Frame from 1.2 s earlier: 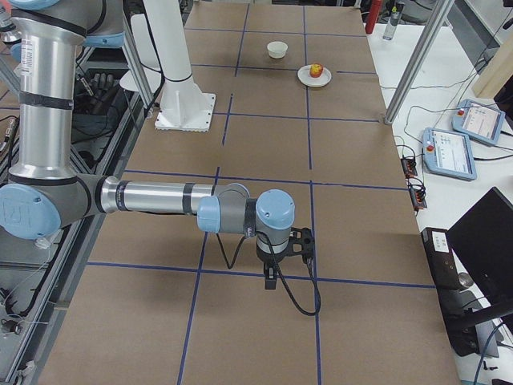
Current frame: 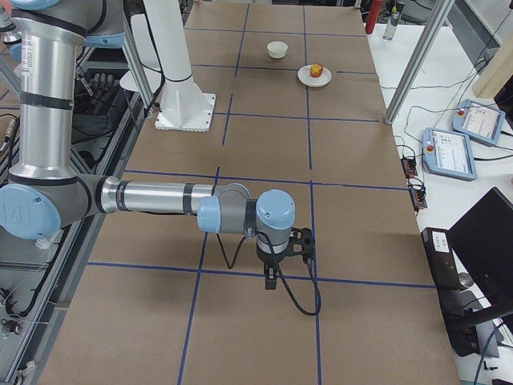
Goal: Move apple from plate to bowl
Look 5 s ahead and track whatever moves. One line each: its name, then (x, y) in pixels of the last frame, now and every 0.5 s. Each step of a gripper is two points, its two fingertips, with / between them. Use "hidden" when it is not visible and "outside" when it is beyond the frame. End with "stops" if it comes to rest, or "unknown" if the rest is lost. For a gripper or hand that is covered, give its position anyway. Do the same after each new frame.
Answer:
red and yellow apple: (316, 71) (316, 71) (316, 71) (316, 71) (316, 70) (318, 67) (319, 64) (315, 57) (302, 44) (290, 31) (284, 39)
right gripper: outside outside (320, 60)/(320, 54) (318, 67)/(318, 61) (317, 73)/(317, 66) (318, 70)/(318, 64) (319, 67)/(319, 61) (313, 60)/(314, 55) (300, 48)/(301, 42) (287, 35)/(287, 29) (281, 43)/(282, 37)

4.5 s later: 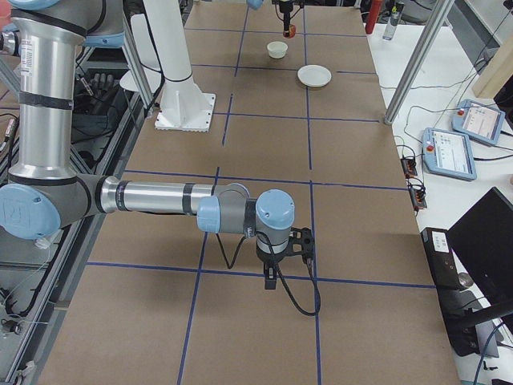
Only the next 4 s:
red and yellow apple: (289, 30) (284, 39) (280, 43) (280, 45) (280, 47) stops
right gripper: (286, 34)/(287, 29) (281, 43)/(282, 38) (278, 47)/(278, 42) (277, 49)/(278, 43) (278, 50)/(278, 44) (282, 37)/(282, 31) (287, 22)/(287, 16) outside outside

